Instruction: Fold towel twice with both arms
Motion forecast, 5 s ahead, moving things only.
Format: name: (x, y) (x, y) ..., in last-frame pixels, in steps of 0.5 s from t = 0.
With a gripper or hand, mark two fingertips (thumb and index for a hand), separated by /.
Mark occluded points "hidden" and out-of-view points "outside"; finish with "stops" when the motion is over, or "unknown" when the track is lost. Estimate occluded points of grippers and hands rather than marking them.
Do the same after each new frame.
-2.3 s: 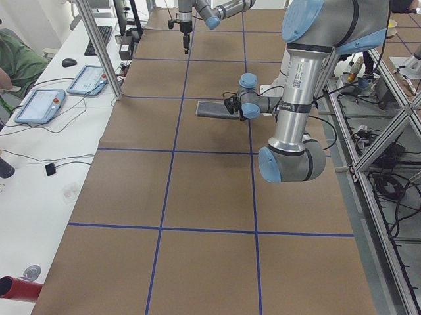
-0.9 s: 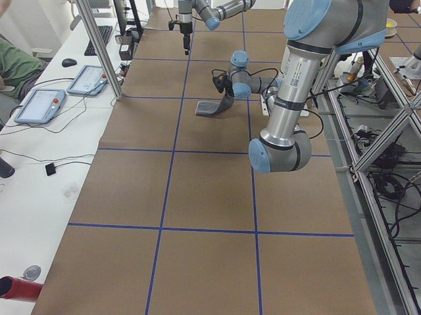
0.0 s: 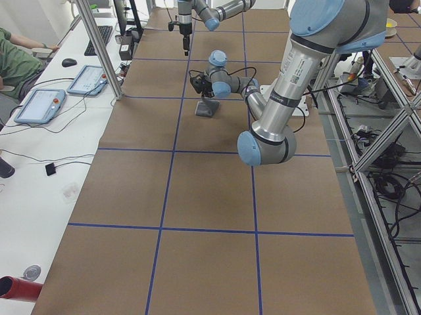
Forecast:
person's hand: (56, 46)/(59, 48) (56, 47)/(59, 49) (56, 47)/(59, 48) (57, 40)/(61, 43) (58, 38)/(61, 41) (58, 36)/(62, 39) (58, 34)/(62, 37) (57, 32)/(61, 35) (56, 31)/(60, 33) (56, 38)/(60, 40) (56, 47)/(60, 49)
robot's left gripper: (202, 97)/(202, 96) (200, 104)/(200, 103) (200, 109)/(193, 99) (200, 108)/(192, 96) (198, 110)/(191, 98) (193, 115)/(186, 103) (184, 110)/(176, 97) (165, 115)/(160, 101) (152, 140)/(154, 126) (150, 168)/(154, 151) (156, 194)/(161, 177)
robot's right gripper: (187, 56)/(188, 52) (187, 57)/(188, 52) (187, 57)/(188, 52) (187, 57)/(188, 52) (187, 57)/(188, 53) (186, 58)/(188, 53) (185, 56)/(186, 51) (178, 53)/(179, 48) (174, 51)/(175, 45) (173, 43)/(173, 36) (174, 21)/(173, 13)

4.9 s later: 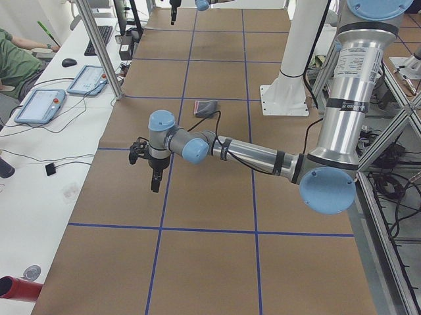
robot's left gripper: (155, 189)/(159, 172) (158, 208)/(167, 191) (175, 230)/(183, 207) (193, 239)/(199, 215) (195, 238)/(201, 214) (190, 233)/(195, 210) stops
robot's right gripper: (172, 28)/(173, 21) (182, 6)/outside outside (206, 1)/outside (209, 1)/outside (211, 2)/outside (210, 1)/outside (208, 4)/outside stops

